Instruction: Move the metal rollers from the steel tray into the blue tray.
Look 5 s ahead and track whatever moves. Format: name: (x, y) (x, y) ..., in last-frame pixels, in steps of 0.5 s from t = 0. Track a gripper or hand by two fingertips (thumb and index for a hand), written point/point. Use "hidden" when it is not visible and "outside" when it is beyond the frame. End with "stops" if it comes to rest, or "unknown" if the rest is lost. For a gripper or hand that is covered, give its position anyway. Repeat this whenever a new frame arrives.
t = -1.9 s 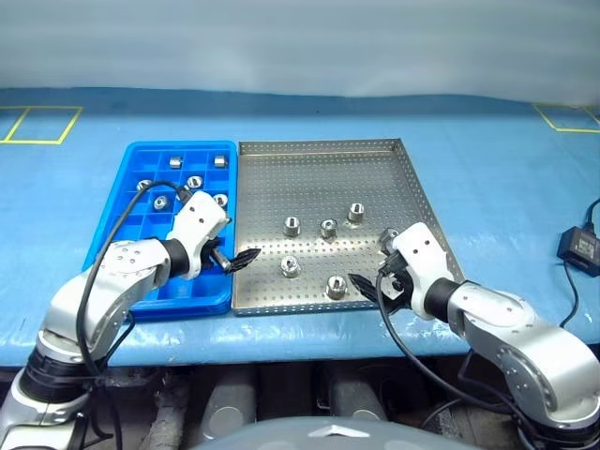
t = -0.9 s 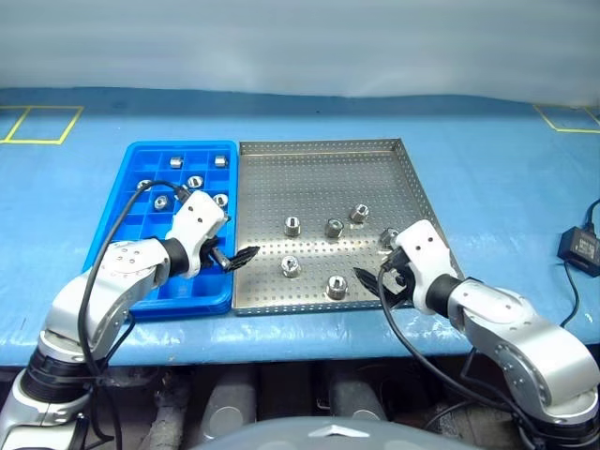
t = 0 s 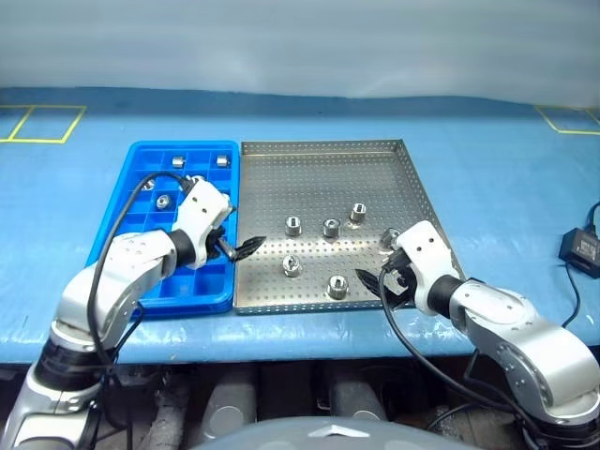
metal roller: (293, 226) (290, 226) (284, 225) (213, 178) hidden hidden (130, 228) (120, 235) (119, 235) (128, 229) (131, 229)
metal roller: (391, 238) (388, 237) (384, 235) hidden (396, 240) (402, 242) hidden (379, 232) (379, 232) hidden hidden
left gripper: (236, 207)/(266, 237) (275, 211)/(300, 230) (277, 221)/(295, 229) (206, 178)/(227, 178) (148, 183)/(175, 182) (136, 195)/(172, 194) (254, 163)/(292, 181) (307, 203)/(337, 218) (305, 218)/(320, 223) (292, 199)/(302, 202) (315, 206)/(335, 211)
right gripper: (355, 269)/(385, 246) (351, 262)/(384, 241) (351, 261)/(383, 241) (315, 253)/(347, 224) (283, 264)/(310, 228) (279, 267)/(306, 232) (313, 264)/(343, 233) (339, 260)/(373, 238) (336, 254)/(372, 236) (320, 250)/(355, 227) (328, 251)/(365, 232)

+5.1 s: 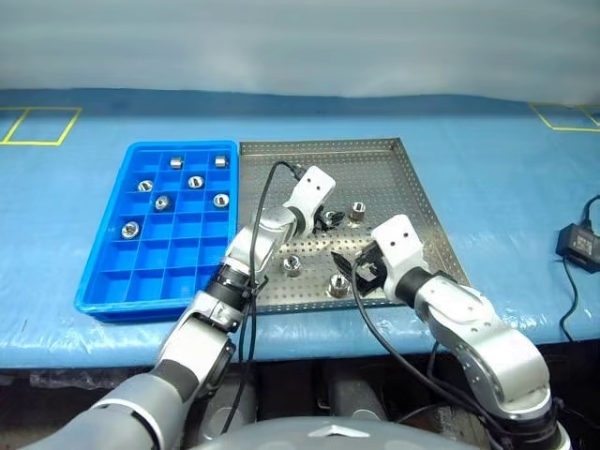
metal roller: (130, 230) (121, 236) hidden hidden hidden (127, 233) (118, 238) (114, 240) (124, 235) (147, 223) (161, 216)
metal roller: (329, 219) (330, 221) hidden hidden hidden hidden (143, 268) (140, 270) (148, 265) (169, 254) (181, 247)
metal roller: (292, 265) (287, 266) hidden hidden (300, 268) (293, 266) (283, 266) (283, 250) (285, 230) hidden hidden
metal roller: (357, 211) (350, 209) (359, 212) (369, 214) (368, 214) (358, 211) (347, 208) (343, 207) (351, 209) (371, 215) (383, 218)
metal roller: hidden (382, 233) (393, 237) (403, 241) (401, 240) (391, 236) (380, 231) (377, 230) (385, 233) (404, 242) (416, 247)
metal roller: (338, 285) (334, 284) (341, 286) (347, 288) (345, 288) (338, 286) (330, 283) (328, 282) (334, 284) (348, 289) (356, 292)
left gripper: (322, 210)/(344, 215) (324, 216)/(343, 223) (248, 215)/(268, 218) (171, 214)/(192, 213) (194, 214)/(218, 222) (258, 203)/(283, 227) (291, 233)/(307, 264) (282, 240)/(294, 262) (250, 228)/(264, 242) (178, 244)/(196, 250) (105, 247)/(158, 242)
right gripper: (331, 251)/(368, 233) (342, 254)/(380, 237) (305, 254)/(337, 229) (267, 255)/(294, 221) (277, 261)/(306, 228) (313, 265)/(345, 237) (328, 268)/(365, 245) (324, 265)/(361, 243) (307, 265)/(341, 237) (274, 273)/(298, 236) (260, 277)/(282, 236)

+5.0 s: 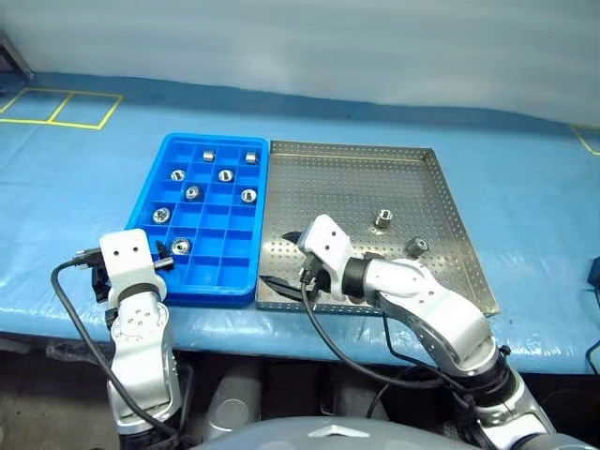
metal roller: (161, 216) (138, 227) (136, 228) (136, 228) (136, 228) (136, 228) (141, 225) (142, 224) (154, 218) (198, 201) (232, 190)
metal roller: (181, 247) (160, 257) (157, 258) (157, 258) (157, 258) (157, 258) (163, 255) (165, 255) (173, 249) (213, 233) (243, 224)
metal roller: hidden (121, 288) (119, 290) (119, 290) (119, 290) (119, 290) (124, 286) (125, 285) (135, 278) hidden (205, 237)
metal roller: (383, 218) (366, 210) (360, 212) (335, 173) (312, 212) (315, 212) (317, 213) (316, 202) (259, 173) (232, 196) (258, 197)
metal roller: (416, 247) hidden hidden hidden hidden (397, 235) (400, 238) (403, 239) (414, 247) (454, 270) (489, 296)
metal roller: (356, 292) (345, 287) (342, 286) (342, 286) (342, 286) (342, 286) (344, 287) (345, 286) (352, 294) hidden hidden
left gripper: (105, 247)/(158, 242) (234, 195)/(283, 209) (281, 223)/(317, 249) (281, 227)/(318, 251) (284, 229)/(321, 253) (281, 225)/(318, 250) (277, 225)/(314, 249) (269, 225)/(308, 247) (230, 218)/(273, 233) (176, 240)/(226, 243) (183, 232)/(233, 237)
right gripper: (260, 277)/(282, 236) (342, 189)/(382, 185) (342, 208)/(375, 203) (338, 208)/(374, 203) (338, 208)/(374, 203) (304, 199)/(332, 188) (303, 212)/(323, 202) (308, 207)/(324, 195) (254, 184)/(268, 167) (225, 204)/(241, 188) (250, 206)/(266, 189)
hand on the right: outside outside (389, 184)/(374, 176) (335, 182)/(329, 169) (311, 184)/(298, 181) (581, 382)/(576, 369) outside outside outside outside outside

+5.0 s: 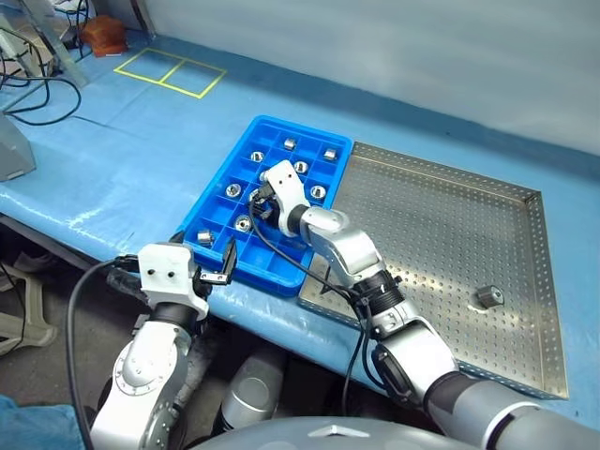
metal roller: (232, 190) (232, 190) (226, 192) (154, 218) (143, 225) (140, 227) (158, 217) (181, 208) (197, 202) (173, 211) (127, 233)
metal roller: (243, 224) (243, 224) (237, 225) (173, 249) (163, 255) (161, 257) (178, 248) (197, 240) (214, 234) hidden (150, 264)
metal roller: (205, 237) (205, 237) hidden (134, 277) (125, 285) (119, 290) hidden hidden hidden (152, 267) (112, 296)
metal roller: (258, 197) (277, 202) (271, 209) hidden hidden (194, 230) (210, 224) (229, 218) (243, 215) (222, 221) (183, 234)
metal roller: (489, 296) (489, 296) (482, 290) hidden hidden (379, 232) (301, 213) (251, 216) (263, 239) (247, 245) (213, 257)
metal roller: hidden hidden hidden (352, 295) (346, 291) (342, 289) hidden hidden hidden (366, 300) (336, 290)
left gripper: (183, 232)/(233, 237) (194, 228)/(242, 235) (210, 220)/(256, 231) (256, 218)/(296, 240) (268, 225)/(307, 249) (265, 231)/(304, 253) (217, 235)/(260, 245) (193, 240)/(239, 245) (211, 229)/(257, 239) (243, 215)/(286, 234) (279, 223)/(315, 249)
right gripper: (250, 206)/(266, 189) (268, 203)/(284, 190) (273, 193)/(302, 172) (366, 194)/(405, 184) (376, 220)/(406, 213) (367, 232)/(389, 225) (289, 219)/(309, 206) (240, 224)/(259, 205) (257, 233)/(281, 211) (295, 220)/(326, 200) (329, 253)/(361, 232)

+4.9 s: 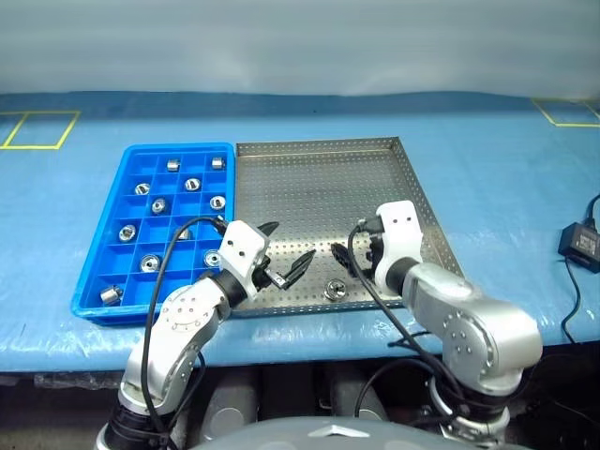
metal roller: (127, 233) (128, 234) (133, 230) (139, 227) (167, 214) (195, 204) (222, 195) (208, 198) (187, 205) (171, 212) (156, 218)
metal roller: (150, 263) (150, 264) (155, 261) (160, 258) (185, 246) (210, 236) (233, 228) (221, 230) (203, 233) (189, 232) (174, 232)
metal roller: (112, 295) (112, 295) (117, 291) (122, 288) hidden hidden (202, 240) hidden hidden hidden (137, 276)
metal roller: (184, 234) (183, 234) (188, 232) hidden (222, 219) (242, 216) (267, 211) hidden hidden hidden hidden
metal roller: (213, 258) (213, 256) (217, 255) hidden (249, 246) (266, 244) (287, 241) (277, 241) (260, 243) (248, 246) (235, 248)
metal roller: (336, 290) (338, 289) (342, 285) (335, 223) (264, 205) (248, 225) (250, 250) (235, 262) hidden hidden hidden
left gripper: (279, 222)/(315, 249) (276, 224)/(313, 249) (271, 225)/(308, 249) (236, 212)/(278, 228) (176, 231)/(227, 237) (166, 235)/(219, 241) (169, 233)/(222, 241) (198, 231)/(245, 246) (213, 230)/(257, 248) (219, 232)/(261, 251) (224, 234)/(265, 253)
right gripper: (332, 245)/(365, 223) (322, 281)/(351, 263) (332, 288)/(351, 272) (325, 229)/(342, 213) (253, 209)/(272, 195) (241, 222)/(264, 203) (246, 239)/(276, 213) (278, 239)/(309, 219) (288, 239)/(319, 222) stops
hand on the right: outside outside outside outside outside outside (349, 194)/(347, 186) (265, 214)/(264, 201) (227, 224)/(224, 210) (200, 228)/(196, 215) (172, 232)/(168, 219)

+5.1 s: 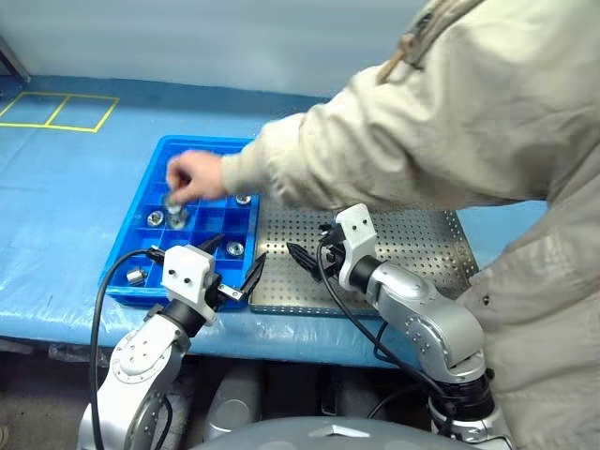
metal roller: (156, 218) (154, 219) (152, 220) (152, 220) (152, 220) (152, 220) (152, 220) (148, 222) (147, 222) (171, 212) (202, 201)
metal roller: (173, 203) hidden (548, 226) (396, 234) (394, 232) hidden (394, 232) (384, 228) (382, 227) (410, 239) (440, 254)
metal roller: (137, 276) (135, 277) (134, 278) (133, 278) (133, 278) (133, 278) (133, 278) (130, 282) (129, 282) hidden (177, 251)
metal roller: hidden hidden hidden hidden (548, 239) hidden (336, 241) (332, 242) (325, 244) (264, 204) (244, 198)
metal roller: (235, 248) (234, 249) (233, 249) (232, 249) (232, 249) (232, 249) (232, 249) (229, 251) (229, 251) (247, 247) (271, 241)
metal roller: hidden hidden hidden hidden hidden hidden hidden hidden hidden (210, 274) (230, 265)
left gripper: (224, 234)/(265, 252) (223, 230)/(266, 248) (222, 229)/(265, 247) (222, 229)/(265, 247) (220, 231)/(263, 247) (223, 228)/(265, 247) (225, 225)/(266, 245) (230, 223)/(271, 244) (227, 232)/(267, 249) (192, 239)/(238, 253) (172, 249)/(221, 258)
right gripper: (287, 243)/(320, 226) (282, 243)/(316, 226) (281, 241)/(315, 224) (279, 242)/(313, 224) (277, 242)/(311, 224) (277, 239)/(311, 221) (290, 221)/(326, 207) (304, 231)/(334, 220) (314, 247)/(336, 236) (254, 212)/(272, 197) (234, 207)/(253, 190)
hand on the right: (171, 201)/(172, 188) outside (514, 202)/(510, 228) (426, 249)/(425, 234) (534, 249)/(514, 233) (352, 251)/(343, 234) outside outside outside outside outside

